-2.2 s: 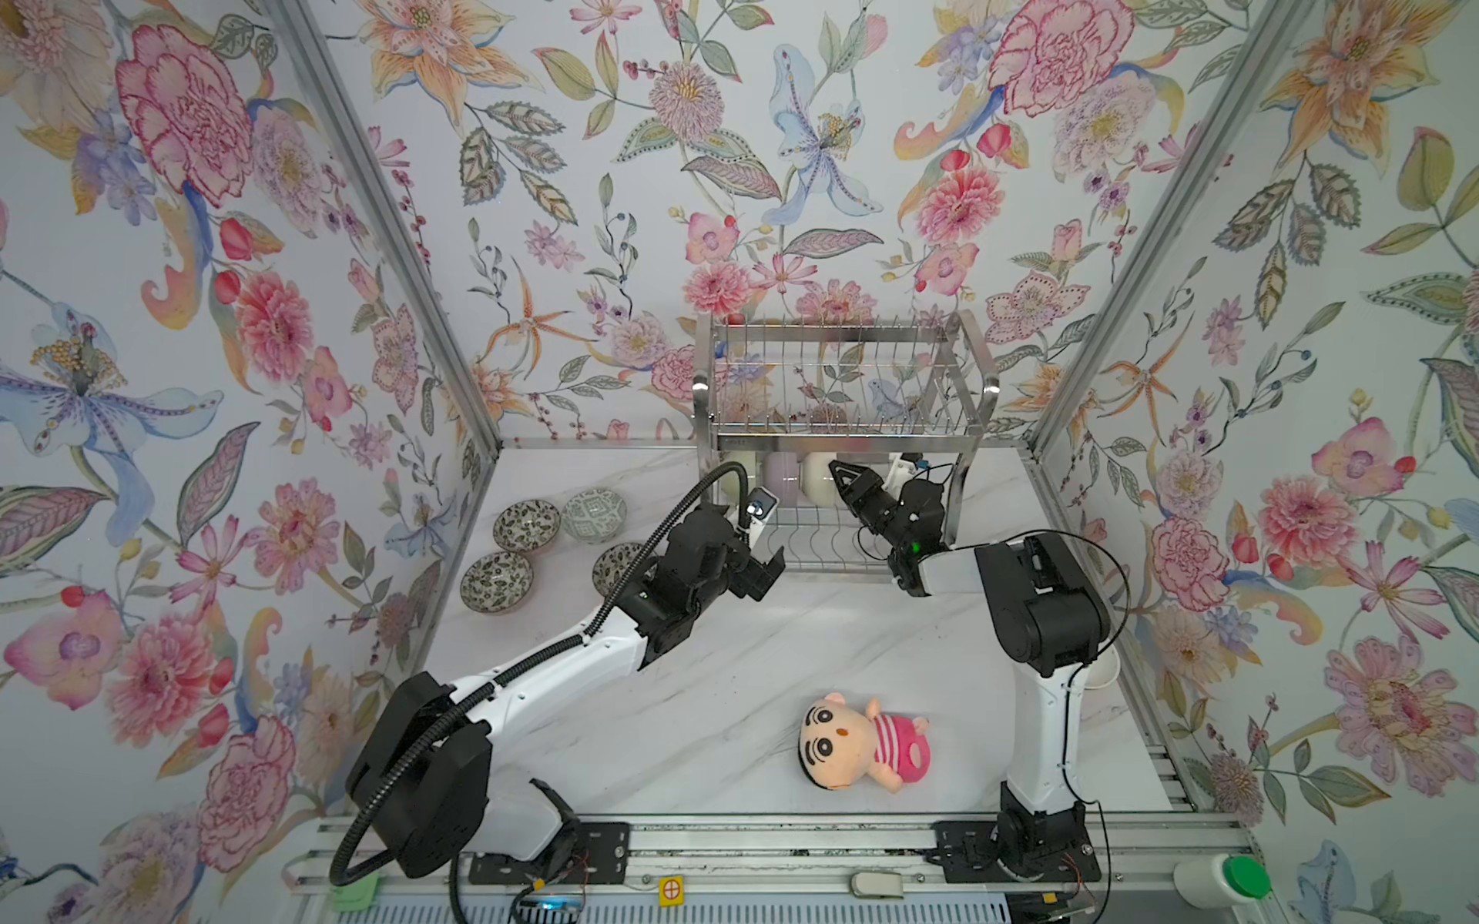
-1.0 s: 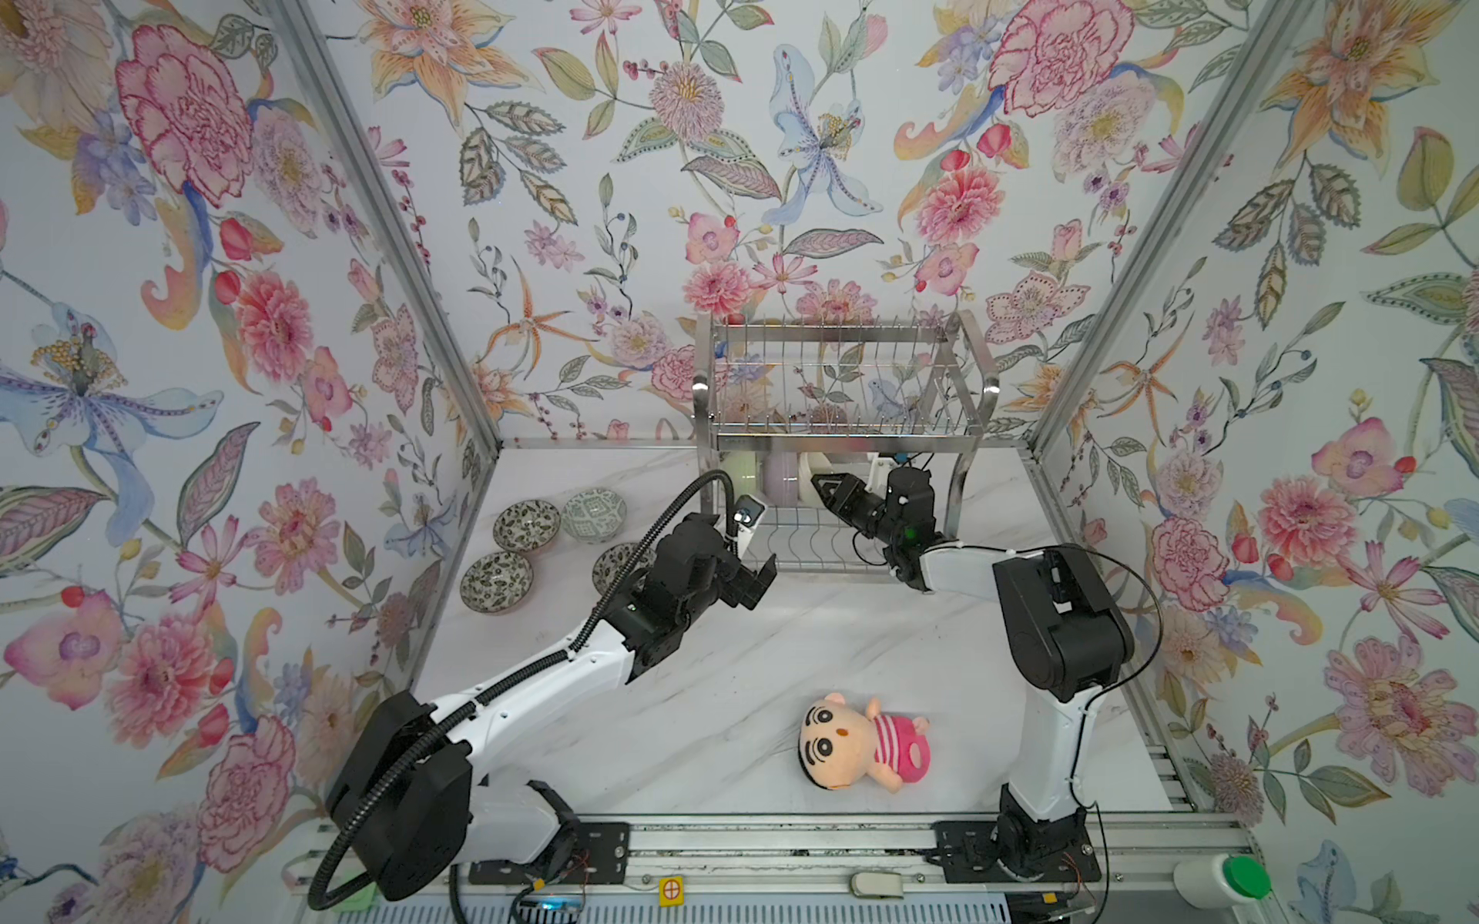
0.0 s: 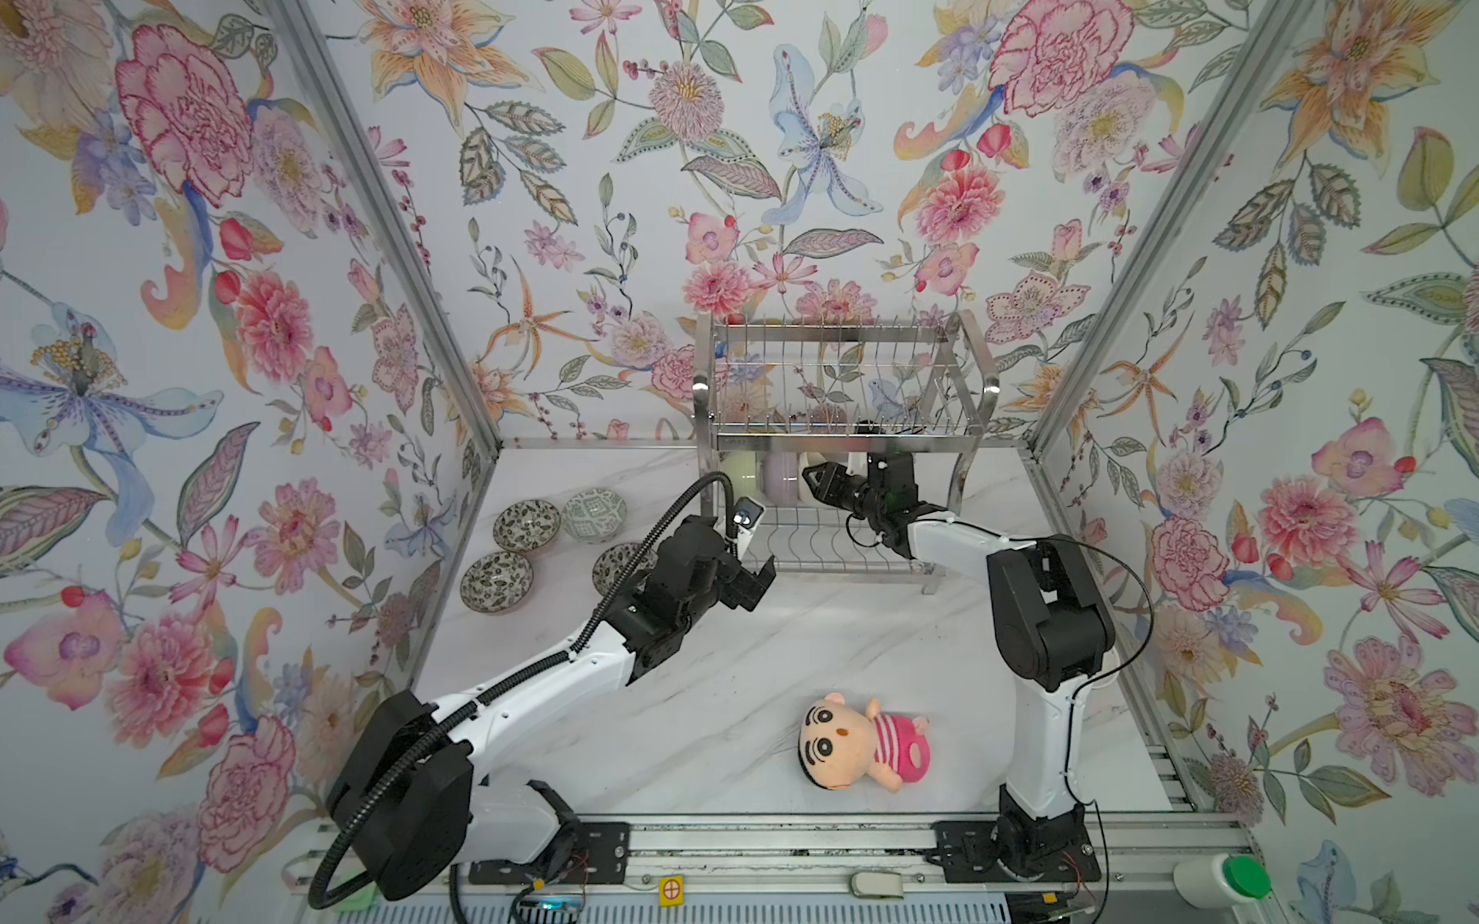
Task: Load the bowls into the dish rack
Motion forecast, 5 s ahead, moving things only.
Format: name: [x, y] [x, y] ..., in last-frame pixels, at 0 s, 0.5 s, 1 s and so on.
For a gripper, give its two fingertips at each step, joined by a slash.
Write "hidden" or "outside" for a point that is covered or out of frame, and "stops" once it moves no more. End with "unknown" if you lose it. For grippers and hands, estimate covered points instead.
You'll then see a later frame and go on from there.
robot's right gripper: [803, 471]/[815, 475] [799, 479]/[805, 480] [810, 474]/[812, 474] [822, 465]/[823, 466] [820, 461]/[821, 462] [818, 458]/[819, 459] [818, 458]/[818, 459] [826, 464]/[826, 465] [826, 471]/[828, 476] [836, 470]/[840, 476] [837, 473]/[844, 480]

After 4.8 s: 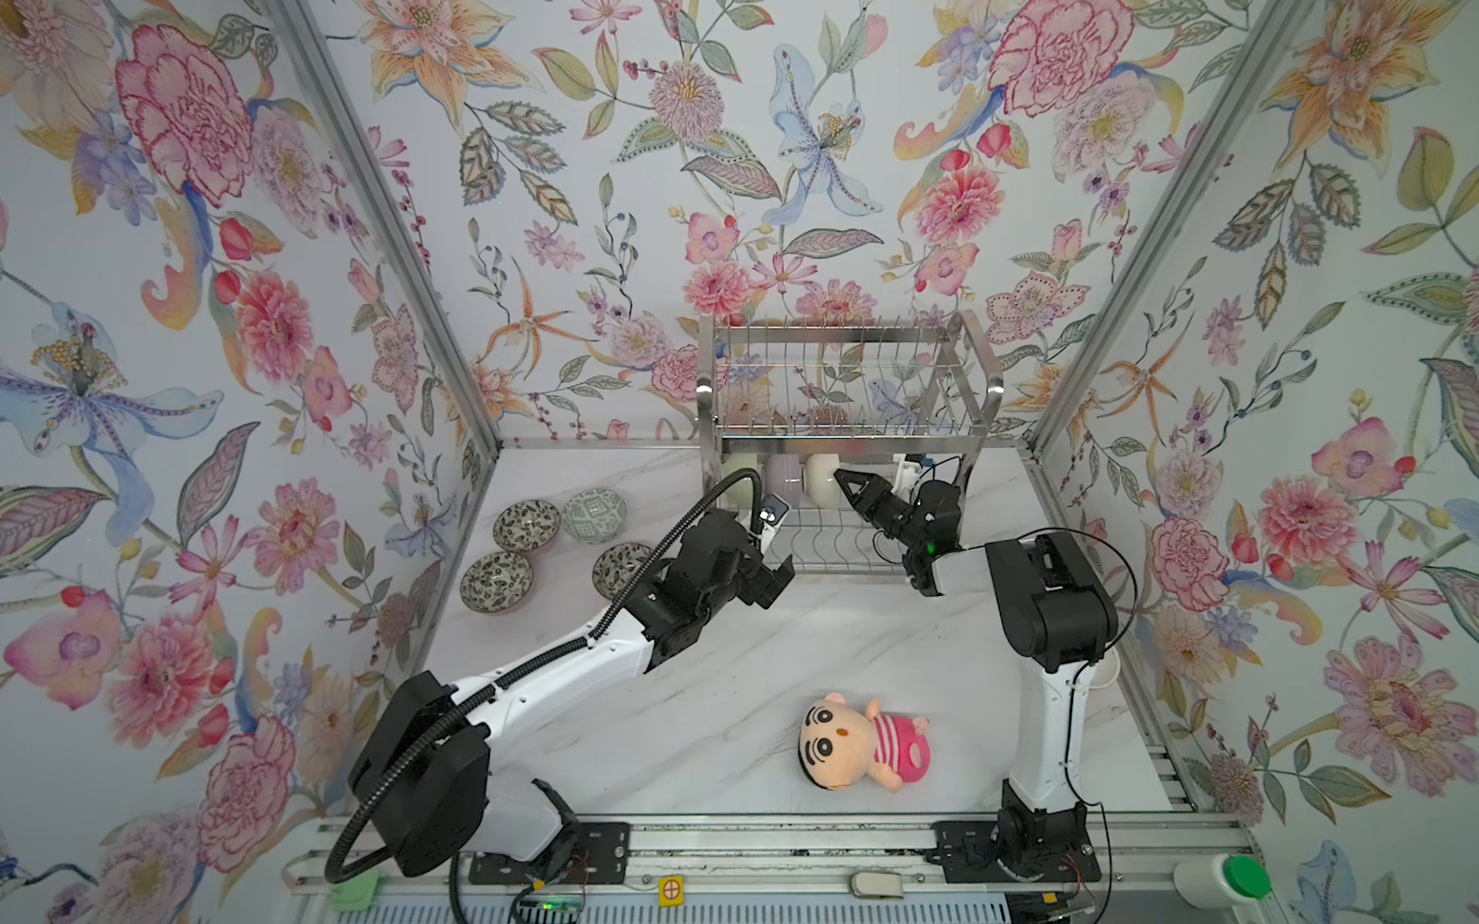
orange bowl with white inside: [1081, 658] [1081, 658] hidden hidden hidden [1081, 658] [1080, 659] [1075, 660] [1072, 661] [1052, 654] [1007, 634]
robot's left gripper: [738, 517]/[789, 558] [735, 523]/[786, 564] [728, 527]/[780, 568] [714, 535]/[768, 573] [693, 555]/[751, 588] [714, 576]/[771, 611] [773, 587]/[824, 631] [801, 585]/[850, 634] [824, 574]/[872, 624] [822, 577]/[869, 627] [810, 577]/[858, 626]
robot's right gripper: [837, 472]/[842, 478] [836, 472]/[842, 479] [829, 475]/[836, 481] [807, 501]/[818, 508] [796, 520]/[828, 525] [837, 569]/[893, 571] [934, 597]/[997, 618] [1020, 621]/[1078, 663] [1011, 633]/[1042, 656] [1029, 617]/[1031, 619] [1002, 610]/[1004, 612]

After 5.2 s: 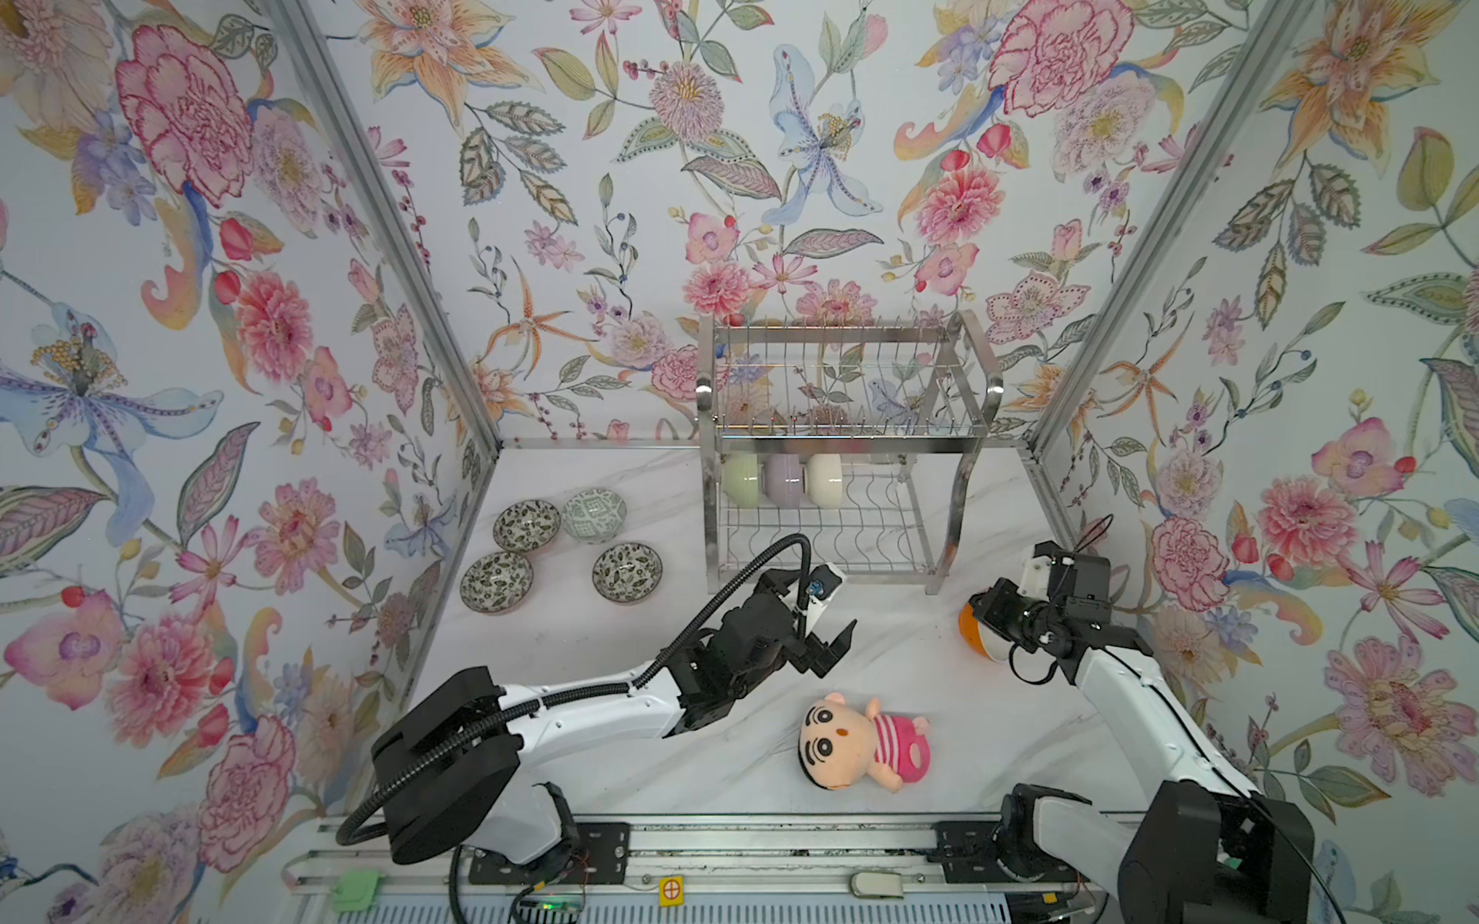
orange bowl with white inside: [989, 626] [915, 593] [872, 561] [869, 520] [864, 500] [861, 486] stops
robot's left gripper: [804, 575]/[853, 623] [761, 558]/[814, 599] [756, 557]/[811, 596] [772, 535]/[826, 573] [776, 513]/[827, 551] stops
robot's right gripper: [972, 600]/[974, 602] [901, 574]/[902, 575] [868, 550]/[869, 550] [866, 506]/[868, 507] [862, 485]/[864, 486] [863, 471]/[864, 472] [855, 458]/[856, 459] [846, 452]/[847, 453] [849, 451]/[850, 452] [856, 455]/[859, 458] [854, 458]/[860, 464]

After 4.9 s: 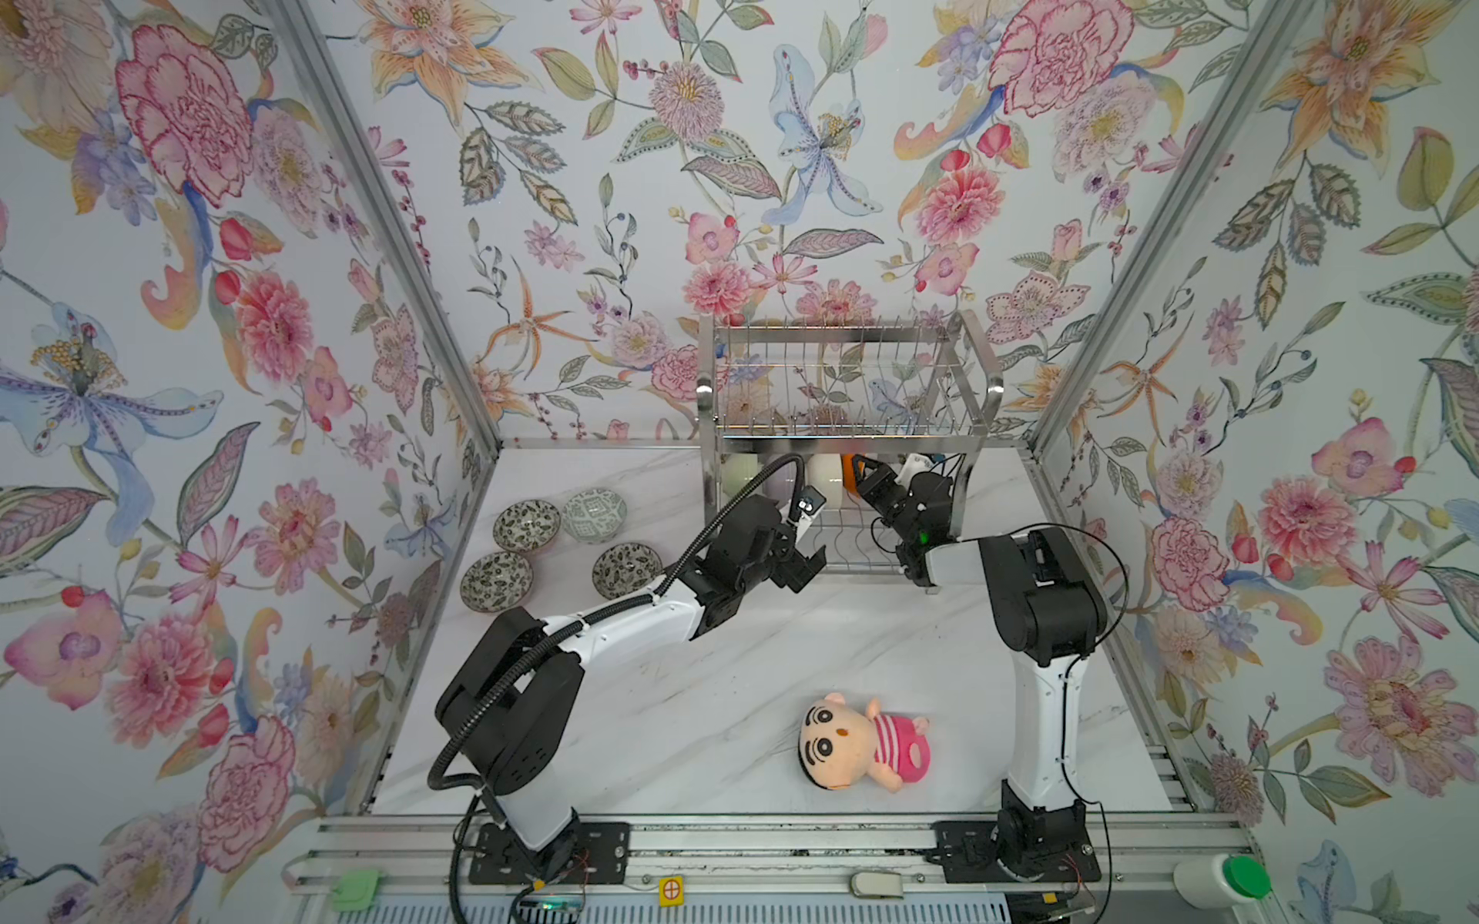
robot's left gripper: [776, 504]/[820, 546] [776, 503]/[820, 545] [776, 503]/[820, 545] [776, 503]/[820, 545] [775, 503]/[820, 544] [773, 507]/[821, 544] [757, 529]/[806, 564] [732, 536]/[784, 569] [658, 547]/[718, 566] [567, 587]/[624, 570] [579, 593]/[614, 568]
robot's right gripper: [854, 457]/[860, 463] [854, 463]/[863, 471] [859, 465]/[870, 475] [863, 463]/[880, 478] [855, 464]/[882, 486] [853, 478]/[880, 500] [832, 478]/[860, 494] [805, 511]/[837, 521] [780, 539]/[821, 531] [742, 584]/[785, 558] [730, 598]/[772, 565]

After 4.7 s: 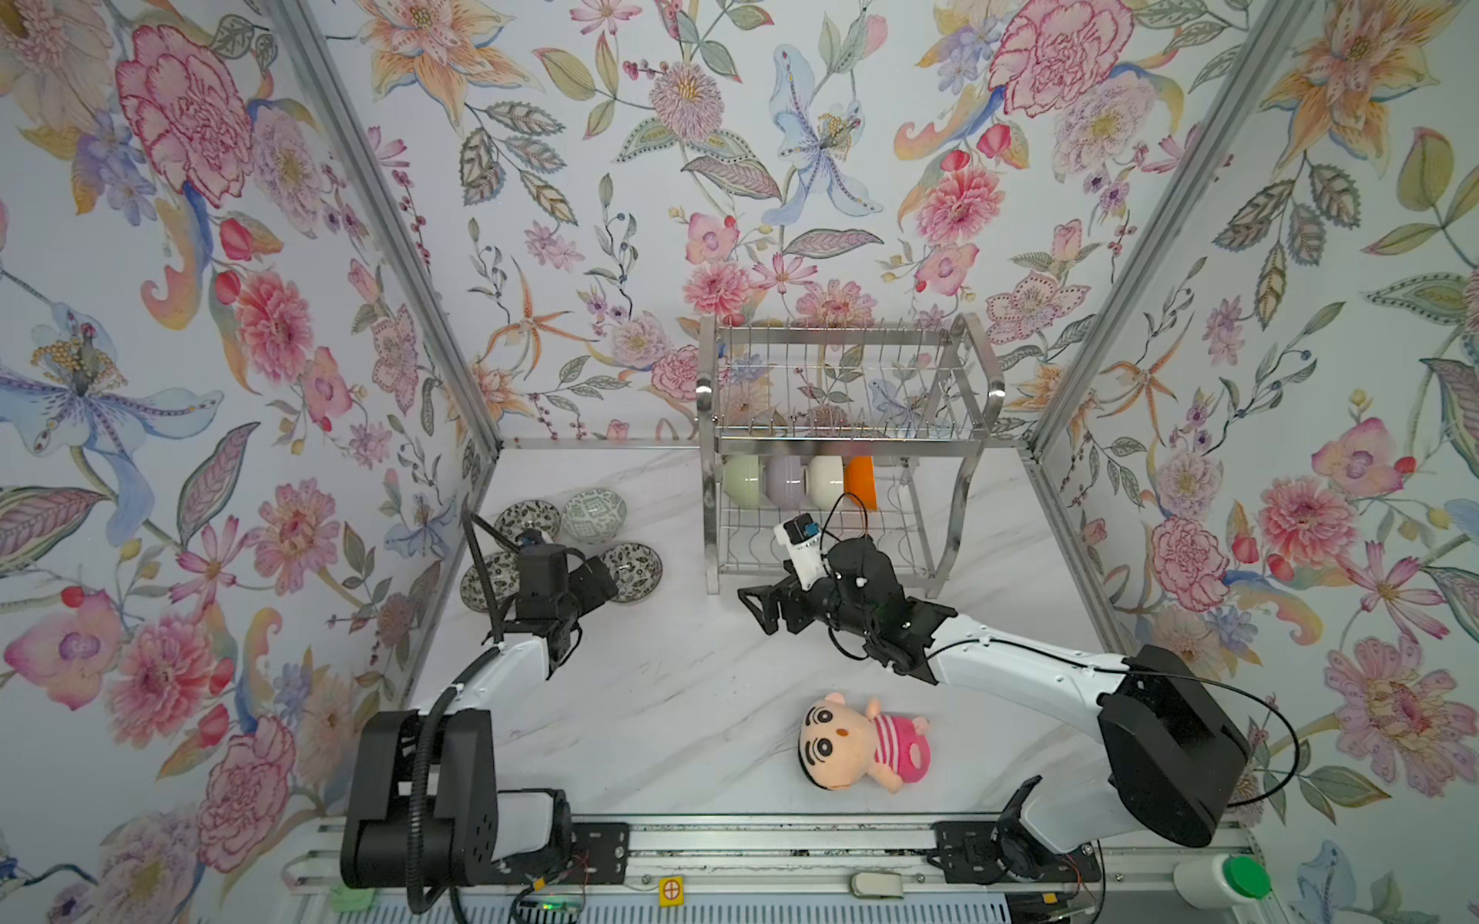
pink bowl with black patterned inside: [626, 571] [626, 571] [628, 577] [645, 595] [720, 641] [769, 633] [774, 626] [774, 626] [774, 626] [775, 625] [782, 600]
robot's left gripper: [561, 593]/[606, 568] [591, 595]/[613, 578] [602, 592]/[605, 590] [607, 602]/[610, 600] [689, 646]/[692, 647] [744, 620]/[748, 620] [736, 608]/[760, 612] [637, 578]/[693, 573] [630, 631]/[676, 615] [638, 624]/[681, 608] [660, 622]/[701, 612]
robot's right gripper: [739, 593]/[782, 566] [720, 607]/[761, 570] [710, 614]/[751, 574] [732, 605]/[776, 569] [788, 596]/[839, 568] [810, 614]/[863, 590] [805, 624]/[857, 601] [770, 646]/[820, 617] [729, 644]/[755, 626] [747, 643]/[749, 641] [761, 610]/[763, 608]

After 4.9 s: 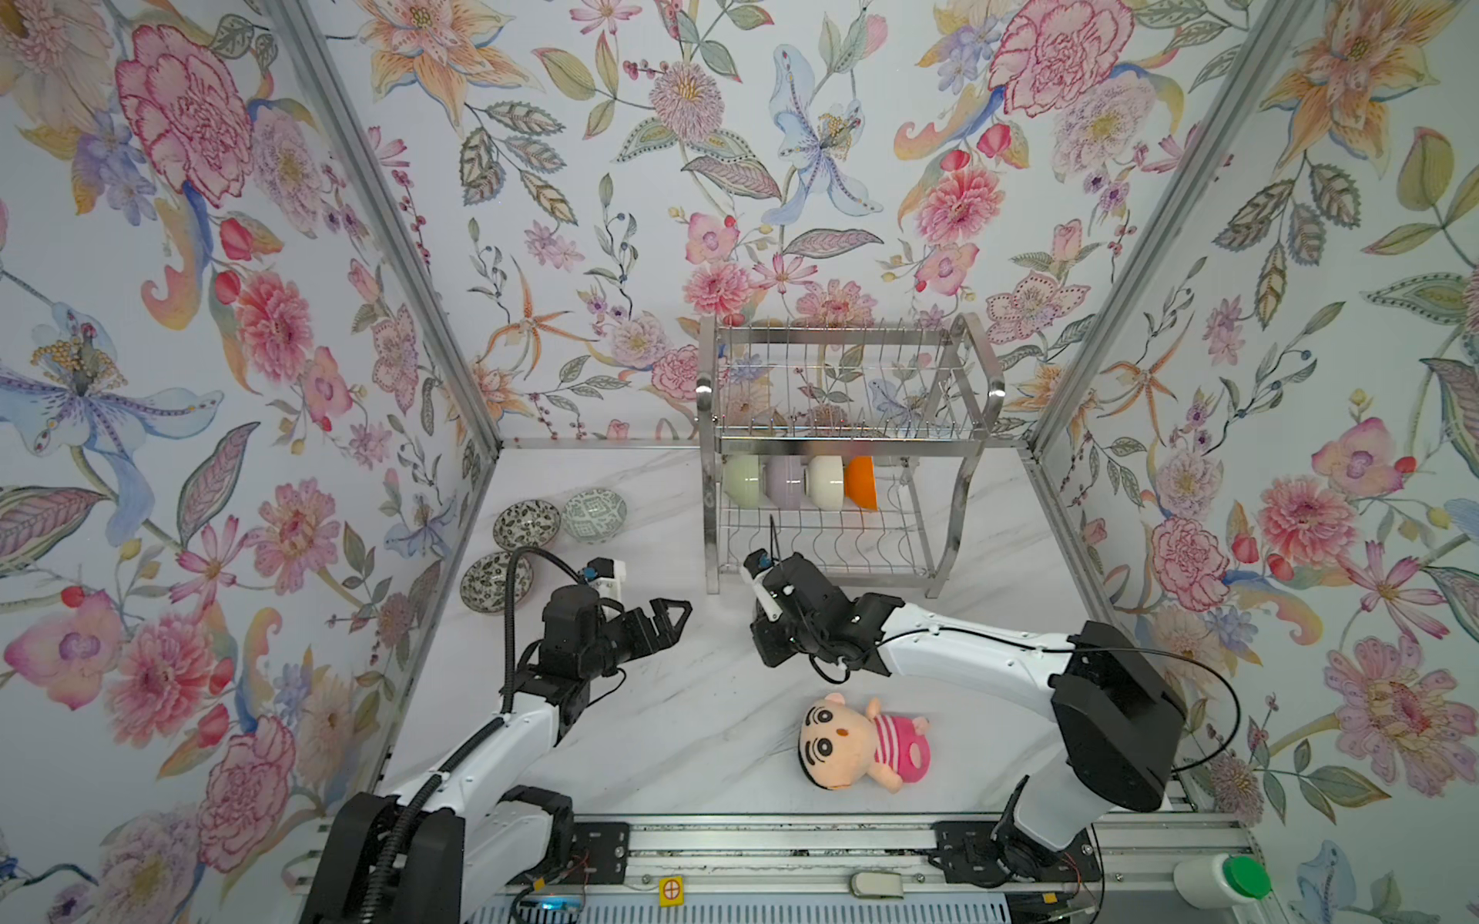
pink bowl with black patterned inside: [779, 610] [794, 560] [786, 536] [763, 529] [745, 528] stops
robot's left gripper: [650, 621]/[690, 608] [684, 592]/[735, 599] [695, 566]/[751, 590] [687, 561]/[741, 591] [680, 562]/[735, 592] [677, 561]/[732, 592] [677, 562]/[732, 592] [674, 565]/[730, 596] [669, 564]/[725, 594] [645, 567]/[704, 593] [572, 569]/[635, 568]
robot's right gripper: [753, 628]/[756, 626] [786, 553]/[789, 552] [772, 529]/[774, 529] [750, 515]/[751, 516] [730, 516]/[731, 517] [729, 514]/[730, 515] [734, 515]/[735, 516] [736, 522]/[739, 524] [741, 519]/[744, 521] [758, 522]/[762, 524] [751, 533]/[764, 532]

